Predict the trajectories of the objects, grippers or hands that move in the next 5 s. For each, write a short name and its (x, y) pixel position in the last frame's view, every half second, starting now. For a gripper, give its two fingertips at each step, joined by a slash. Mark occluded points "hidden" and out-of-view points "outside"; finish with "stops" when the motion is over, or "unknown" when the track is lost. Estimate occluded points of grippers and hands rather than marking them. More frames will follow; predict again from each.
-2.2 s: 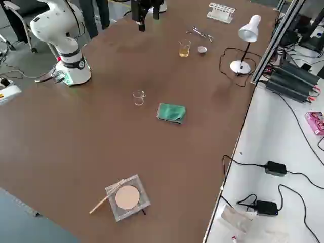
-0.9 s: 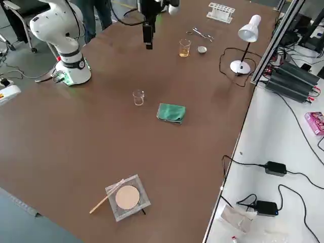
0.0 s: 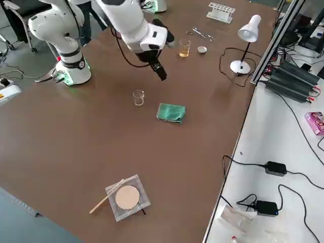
robot's left gripper: outside outside outside outside outside outside/(230, 3) (220, 1)/(226, 4) (220, 1)/(226, 4) stops
robot's right gripper: (163, 79)/(153, 65) (154, 100)/(142, 89) (146, 103)/(132, 95) (137, 105)/(122, 99) (136, 108)/(122, 101) (140, 107)/(126, 101) (143, 106)/(128, 101) (144, 103)/(130, 98) (145, 102)/(131, 97) (145, 101)/(131, 96) (146, 100)/(132, 95)

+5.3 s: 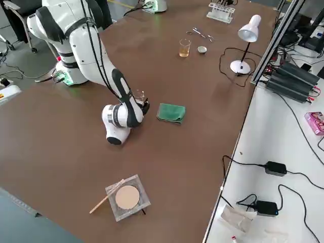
small clear glass beaker: (139, 98) (139, 98) (139, 98) (139, 98) (140, 98) (140, 98) (142, 97) (147, 92) (152, 86) (156, 78) (160, 69)
robot's left gripper: (222, 2)/(224, 3) outside/(226, 1) outside/(226, 0) outside outside outside outside outside outside outside outside
robot's right gripper: (147, 99)/(133, 95) (147, 99)/(134, 95) (148, 99)/(135, 95) (148, 99)/(135, 95) (147, 99)/(137, 96) (146, 98)/(138, 96) (145, 98)/(140, 96) (147, 96)/(141, 94) (158, 85)/(152, 83) (166, 73)/(160, 70) (166, 67)/(161, 64)

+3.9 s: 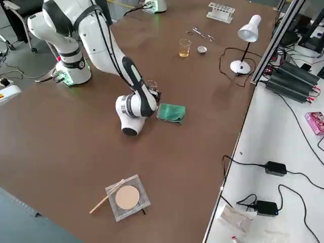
small clear glass beaker: (151, 88) (155, 79) (160, 71) (164, 62) (166, 60) (168, 57) stops
thin clear dropper: hidden hidden hidden (225, 5) (220, 13) (212, 21) (205, 27) (201, 30) (197, 33) (194, 35) (192, 36)
robot's left gripper: outside outside outside outside/(227, 1) (220, 8)/(222, 10) (211, 19)/(214, 20) (204, 25)/(206, 26) (198, 29)/(200, 30) (195, 32)/(197, 33) (194, 32)/(196, 33) (191, 33)/(194, 34)
robot's right gripper: (155, 88)/(149, 86) (165, 75)/(159, 73) (167, 68)/(161, 65) (169, 62)/(163, 60) (170, 60)/(165, 58) (172, 56)/(168, 54) stops

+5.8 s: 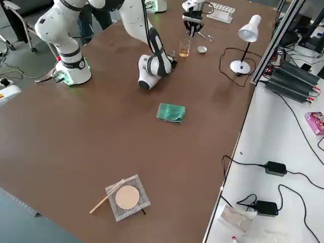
small clear glass beaker: (169, 57) (169, 57) (169, 57) (169, 57) (169, 57) (169, 57) (169, 57) (169, 57) (169, 56) (171, 52) (174, 46)
thin clear dropper: (191, 37) (190, 37) (190, 36) (189, 36) (189, 36) (189, 36) (188, 35) (190, 35) (196, 32) (214, 22) (225, 15)
robot's left gripper: (190, 35)/(193, 35) (191, 34)/(194, 34) (189, 33)/(192, 34) (190, 33)/(193, 33) (189, 33)/(192, 34) (189, 33)/(192, 34) (188, 32)/(191, 32) (188, 32)/(191, 32) (197, 29)/(200, 30) (213, 20)/(216, 21) (230, 6)/(233, 7)
robot's right gripper: (174, 57)/(169, 55) (174, 57)/(169, 55) (174, 57)/(169, 55) (174, 57)/(169, 55) (174, 57)/(169, 55) (174, 57)/(169, 55) (174, 57)/(169, 55) (174, 58)/(169, 55) (174, 58)/(169, 55) (174, 56)/(169, 53) (178, 45)/(173, 43)

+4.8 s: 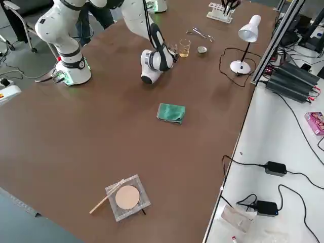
small clear glass beaker: (172, 50) (176, 41) (179, 32) (181, 27) stops
robot's left gripper: (224, 12)/(227, 13) outside/(238, 0) outside outside outside outside outside outside outside stops
robot's right gripper: (175, 50)/(171, 48) (182, 38)/(177, 34) (183, 29)/(179, 25) (183, 25)/(180, 21) (184, 25)/(181, 20) (185, 26)/(183, 21) stops

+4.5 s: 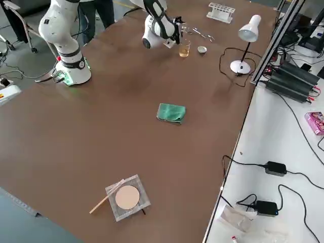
robot's left gripper: outside outside outside outside outside outside outside stops

